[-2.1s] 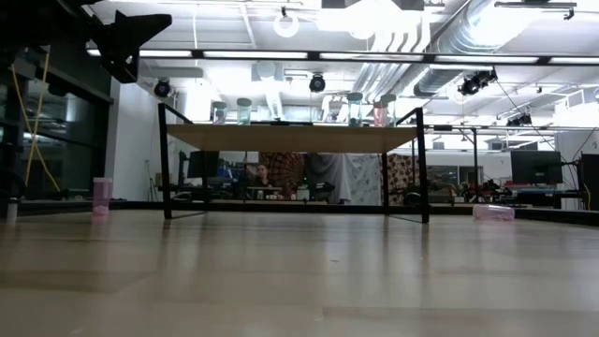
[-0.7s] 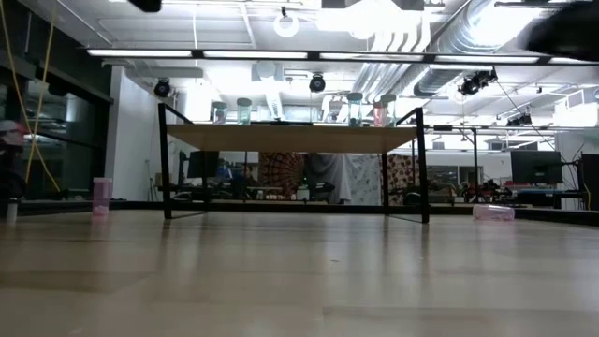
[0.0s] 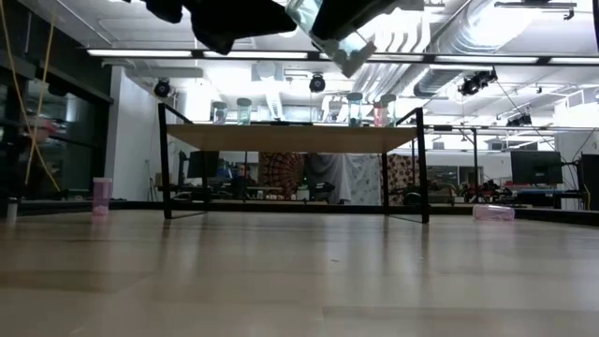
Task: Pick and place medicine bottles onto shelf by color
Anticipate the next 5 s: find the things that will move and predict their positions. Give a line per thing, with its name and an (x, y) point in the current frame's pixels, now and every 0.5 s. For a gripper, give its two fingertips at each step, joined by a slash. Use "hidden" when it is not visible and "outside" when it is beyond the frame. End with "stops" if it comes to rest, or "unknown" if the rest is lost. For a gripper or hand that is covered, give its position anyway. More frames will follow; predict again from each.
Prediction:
green medicine bottle: (329, 32) (302, 36) (302, 36) (286, 53) (261, 57) (231, 24) (252, 0) hidden (251, 0) (265, 0) hidden
robot's left gripper: (297, 21)/outside (298, 26)/outside (297, 22)/(293, 11) (291, 32)/(288, 23) (256, 62)/(255, 58) (225, 20)/(224, 10) outside outside outside outside outside
robot's right gripper: (321, 40)/(321, 47) (290, 42)/(294, 50) (289, 43)/(293, 51) (293, 46)/(295, 54) (369, 95)/(363, 97) (416, 124)/(411, 133) (297, 12)/(304, 43) (288, 23)/(300, 60) (286, 16)/(297, 57) outside/(294, 28) outside/(285, 6)

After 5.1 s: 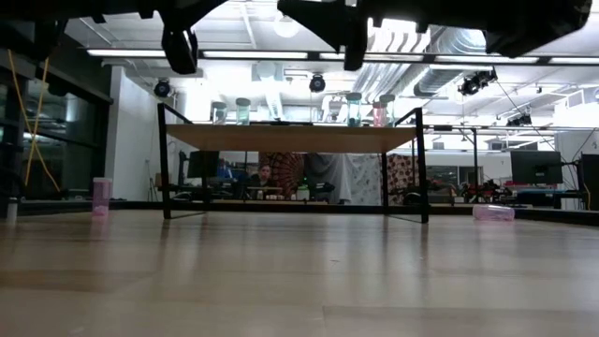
green medicine bottle: hidden hidden hidden hidden hidden (317, 37) (330, 56) (346, 80) (355, 98) (353, 109) (353, 110)
robot's right gripper: outside/(278, 3) outside/(270, 0) outside outside outside (305, 16)/(311, 28) (328, 45)/(336, 48) (349, 80)/(357, 82) (349, 105)/(358, 106) stops

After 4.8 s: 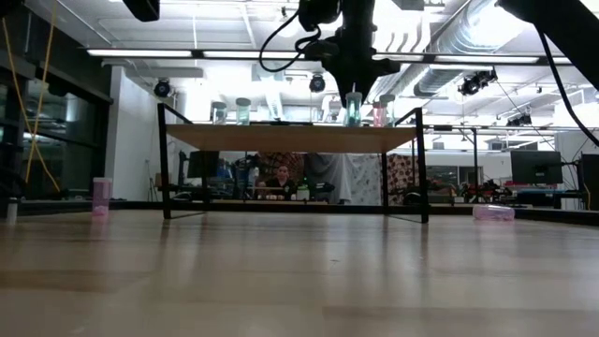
robot's left gripper: outside outside outside outside outside outside outside (210, 7)/outside (207, 19)/outside (215, 29)/(207, 4) (210, 29)/outside
robot's right gripper: (349, 108)/(357, 110) (349, 108)/(357, 110) (348, 110)/(358, 112) (348, 111)/(358, 113) (347, 112)/(363, 113) (338, 94)/(352, 97) (377, 56)/(385, 63) (429, 57)/(434, 70) (476, 145)/(493, 144) (483, 204)/(500, 198) (496, 217)/(510, 210)

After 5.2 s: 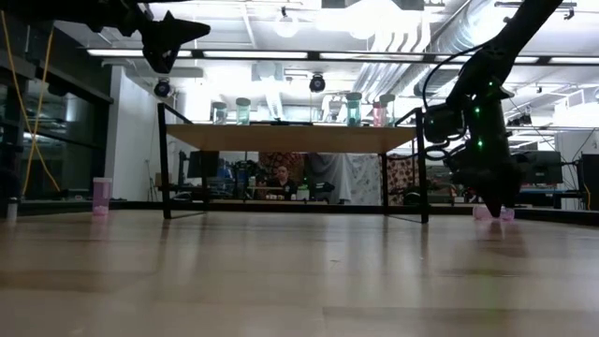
pink medicine bottle: (493, 213) (490, 213) (488, 213) (486, 213) (485, 213) (456, 149) (427, 85) hidden hidden (281, 13) (257, 10)
robot's left gripper: (210, 29)/outside (206, 26)/outside (205, 25)/outside (205, 26)/outside (205, 27)/outside (206, 30)/outside (208, 32)/(196, 2) (212, 14)/outside outside (255, 5)/outside (257, 5)/outside
robot's right gripper: (498, 217)/(511, 211) (492, 216)/(501, 213) (486, 218)/(497, 216) (491, 219)/(501, 217) (489, 218)/(497, 217) (478, 191)/(485, 191) (416, 92)/(420, 97) outside/(368, 8) outside/(308, 8) (274, 19)/(278, 27) (248, 9)/(251, 17)

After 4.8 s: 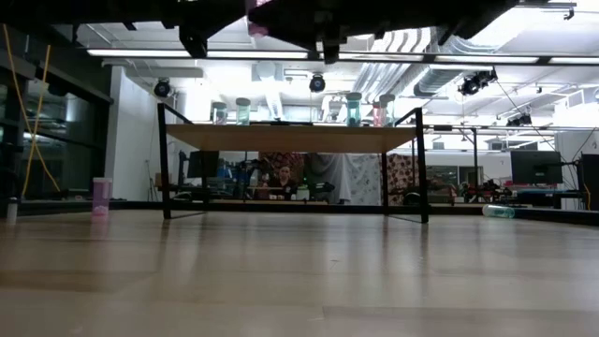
pink medicine bottle: (258, 11) (255, 7) (255, 7) (255, 7) (245, 7) (248, 36) (268, 78) (286, 101) (283, 106) stops
robot's left gripper: (257, 3)/outside (265, 5)/outside (278, 2)/outside outside (276, 1)/outside (251, 24)/(253, 18) (293, 81)/(298, 78) (298, 108)/(304, 105) (291, 112)/(298, 111) (287, 109)/(304, 107) (276, 55)/(296, 47)
robot's right gripper: (251, 20)/(255, 27) (247, 10)/(250, 18) (247, 10)/(250, 18) (247, 9)/(250, 18) (251, 11)/(257, 28) (301, 13)/(311, 22) (315, 17)/(328, 22) (315, 17)/(328, 21) (313, 13)/(327, 18) stops

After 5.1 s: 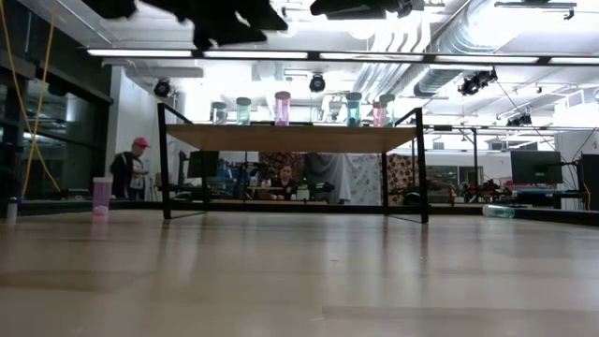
robot's left gripper: (268, 39)/(288, 31) outside outside outside outside outside outside outside outside stops
robot's right gripper: (312, 10)/(325, 16) (313, 10)/(326, 16) outside (414, 63)/(432, 65) (465, 159)/(484, 154) (479, 195)/(496, 186) (485, 206)/(502, 195) (478, 208)/(497, 200) (491, 191)/(511, 186) (502, 205)/(523, 206) (494, 203)/(515, 202)

